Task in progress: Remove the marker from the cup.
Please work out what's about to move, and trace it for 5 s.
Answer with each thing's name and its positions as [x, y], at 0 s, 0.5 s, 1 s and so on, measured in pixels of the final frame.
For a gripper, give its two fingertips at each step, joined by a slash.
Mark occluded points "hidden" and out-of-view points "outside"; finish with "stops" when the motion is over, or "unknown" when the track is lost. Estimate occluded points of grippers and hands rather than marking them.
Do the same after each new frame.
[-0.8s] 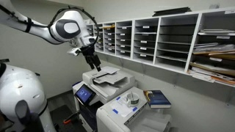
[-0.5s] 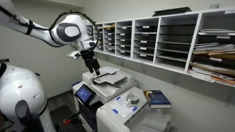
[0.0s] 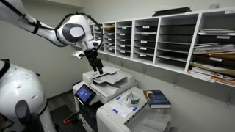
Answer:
marker with red cap: [132, 97] [132, 97] [132, 97] [132, 97] [132, 97] [132, 97] [132, 97] [132, 97] [133, 96] [133, 90] [119, 92]
gripper: [102, 74]/[96, 71] [121, 81]/[118, 76] [132, 90]/[132, 85] [131, 92]/[132, 86] [128, 94]/[132, 89] [130, 95]/[134, 93] [130, 98]/[135, 95] [130, 98]/[134, 96] [131, 98]/[133, 97] [133, 88]/[134, 87] [114, 89]/[116, 89]

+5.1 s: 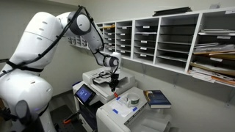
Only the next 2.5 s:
marker with red cap: [115, 93] [116, 99] [116, 101] [116, 102] stops
gripper: [113, 91]/[114, 91] [114, 99]/[115, 97] [115, 101]/[115, 100] [115, 100]/[114, 99] [117, 100]/[114, 96] unknown

